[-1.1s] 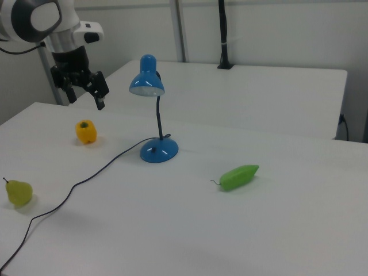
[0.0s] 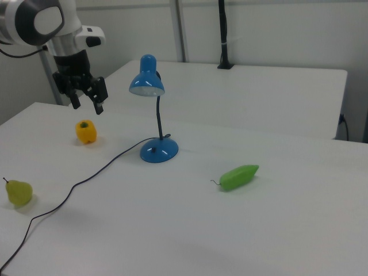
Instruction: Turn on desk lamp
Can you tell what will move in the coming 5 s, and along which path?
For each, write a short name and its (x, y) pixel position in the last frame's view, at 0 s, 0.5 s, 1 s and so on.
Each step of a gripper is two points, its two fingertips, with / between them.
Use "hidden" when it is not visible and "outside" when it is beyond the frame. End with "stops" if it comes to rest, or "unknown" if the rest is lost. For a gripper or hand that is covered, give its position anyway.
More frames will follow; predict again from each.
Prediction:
gripper: (108, 113)/(87, 108) (103, 115)/(95, 114) (99, 115)/(99, 115) (102, 130)/(101, 130) (121, 148)/(121, 148) (136, 155)/(136, 155) (150, 156)/(149, 156) (156, 150)/(156, 150) (163, 146)/(163, 146) stops

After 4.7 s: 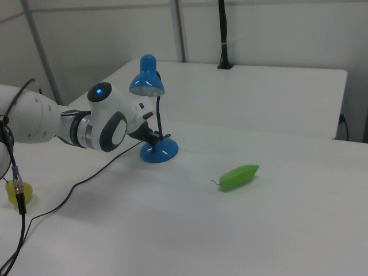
gripper: (163, 146)/(162, 146) (163, 148)/(163, 148) (163, 148)/(163, 148) (163, 148)/(163, 148) (163, 149)/(163, 149) (163, 149)/(163, 149) (157, 147)/(157, 147) (141, 158)/(129, 156) (118, 137)/(93, 133) (98, 119)/(72, 115) (106, 106)/(82, 101)

